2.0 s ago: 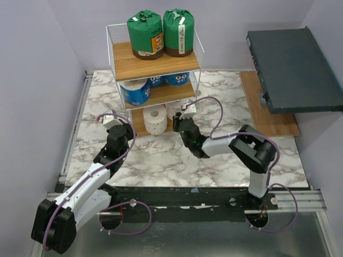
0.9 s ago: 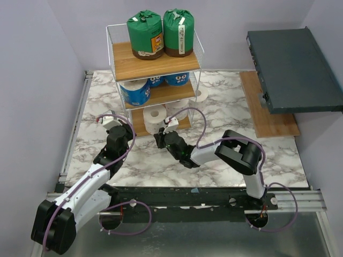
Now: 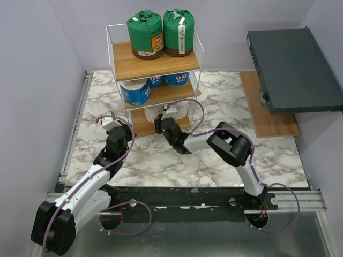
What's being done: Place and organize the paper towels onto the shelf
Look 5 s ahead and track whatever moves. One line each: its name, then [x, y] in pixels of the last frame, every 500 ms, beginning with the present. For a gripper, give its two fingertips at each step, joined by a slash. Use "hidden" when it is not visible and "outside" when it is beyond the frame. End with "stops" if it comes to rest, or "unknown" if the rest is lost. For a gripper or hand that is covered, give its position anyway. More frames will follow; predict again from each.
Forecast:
white dotted paper roll: [176, 105] [176, 103] [176, 102] [176, 101] [176, 100] [176, 99] stops
robot's left gripper: [131, 125]/[131, 125] [133, 127]/[133, 127] [136, 130]/[136, 130] stops
robot's right gripper: [155, 120]/[156, 120] [158, 117]/[159, 117] [163, 122]/[164, 122] [174, 118]/[175, 118] [175, 111]/[176, 111] [175, 107]/[176, 107] [177, 112]/[178, 112] [162, 119]/[163, 119] [154, 115]/[155, 115] [155, 113]/[157, 112] [156, 123]/[162, 122]

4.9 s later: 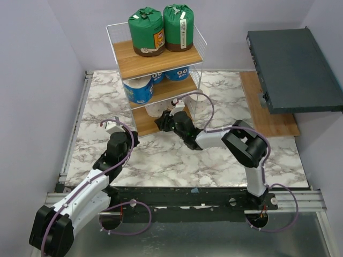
white dotted paper roll: [198, 99] [198, 99] [198, 99] [198, 99] [198, 99] [198, 99] [200, 100] [207, 105] [212, 122] [198, 142] [180, 144]
robot's left gripper: [136, 132]/[136, 132] [133, 134]/[135, 133] [128, 142]/[139, 136] [124, 148]/[137, 137] [123, 149]/[134, 139] stops
robot's right gripper: [155, 121]/[160, 120] [175, 130]/[182, 129] [206, 120]/[217, 124] [212, 102]/[221, 109] [202, 91]/[211, 98] [202, 94]/[210, 100] [204, 95]/[209, 98] [210, 100]/[214, 103] [223, 115]/[227, 118] [202, 142]/[207, 144] [185, 138]/[191, 139]

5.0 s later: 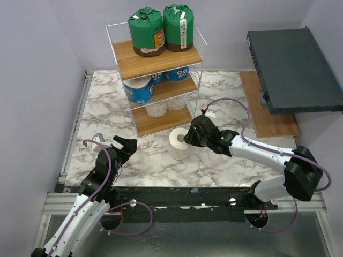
white dotted paper roll: [180, 144] [177, 142] [177, 142] [177, 140] [172, 133] [164, 126] [160, 125] [156, 122] [157, 124] [158, 125] [159, 127]
robot's right gripper: [185, 138]/[191, 140] [179, 132]/[190, 133] [182, 136]/[194, 137] [184, 137]/[191, 138] [181, 133]/[187, 134] [171, 123]/[176, 125] [167, 122]/[172, 123] [163, 119]/[168, 120] [160, 118]/[168, 121] [160, 119]/[169, 122] [163, 123]/[173, 125]

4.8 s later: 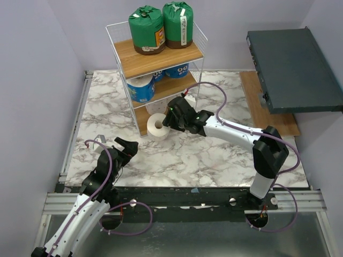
white dotted paper roll: [159, 127] [159, 127] [159, 127] [158, 127] [154, 123] [150, 119] stops
robot's left gripper: [125, 153]/[136, 142] [125, 153]/[136, 142] [125, 151]/[136, 141] [124, 151]/[135, 141] [124, 152]/[135, 141] [124, 153]/[135, 143] [123, 153]/[135, 142] [120, 132]/[132, 126] [121, 121]/[134, 118] [129, 114]/[137, 113] [135, 113]/[135, 113]
robot's right gripper: [164, 123]/[173, 126] [171, 125]/[180, 127] [174, 139]/[178, 137] [166, 137]/[170, 136] [160, 132]/[164, 131] [155, 129]/[159, 128] [156, 130]/[161, 128] [163, 126]/[167, 125] [163, 126]/[168, 126] [163, 128]/[167, 127] [159, 128]/[163, 127]

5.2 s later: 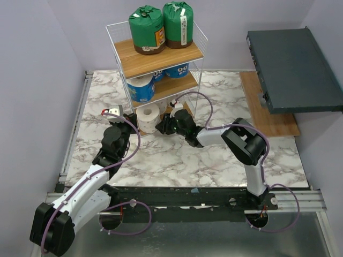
robot's left gripper: [135, 113]/[136, 113] [136, 113]/[136, 113] [135, 113]/[135, 113] [135, 114]/[135, 114] [130, 117]/[137, 116] [125, 121]/[136, 119] [123, 129]/[137, 125] [127, 120]/[140, 116] [129, 116]/[138, 114] [133, 114]/[136, 114] [134, 114]/[135, 114]
robot's right gripper: [156, 127]/[160, 126] [152, 126]/[155, 125] [150, 125]/[154, 125] [155, 129]/[159, 128] [162, 129]/[168, 127] [172, 131]/[180, 128] [179, 129]/[187, 127] [157, 99]/[163, 96] [151, 97]/[157, 96] [150, 95]/[154, 93] [147, 92]/[150, 91]

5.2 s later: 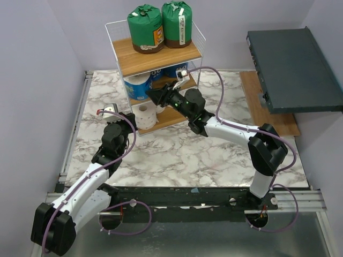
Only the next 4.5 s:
robot's left gripper: [134, 114]/[134, 114] [127, 116]/[134, 115] [113, 128]/[129, 124] [109, 131]/[128, 127] [101, 129]/[120, 121] [91, 126]/[109, 117] [95, 119]/[113, 113] [100, 116]/[119, 113] stops
robot's right gripper: [146, 92]/[149, 91] [156, 101]/[162, 99] [179, 115]/[190, 110] [196, 126]/[214, 128] [201, 127]/[220, 129] [207, 129]/[225, 134] [210, 126]/[228, 131] [221, 107]/[240, 112] [225, 117]/[244, 119] [228, 117]/[246, 119]

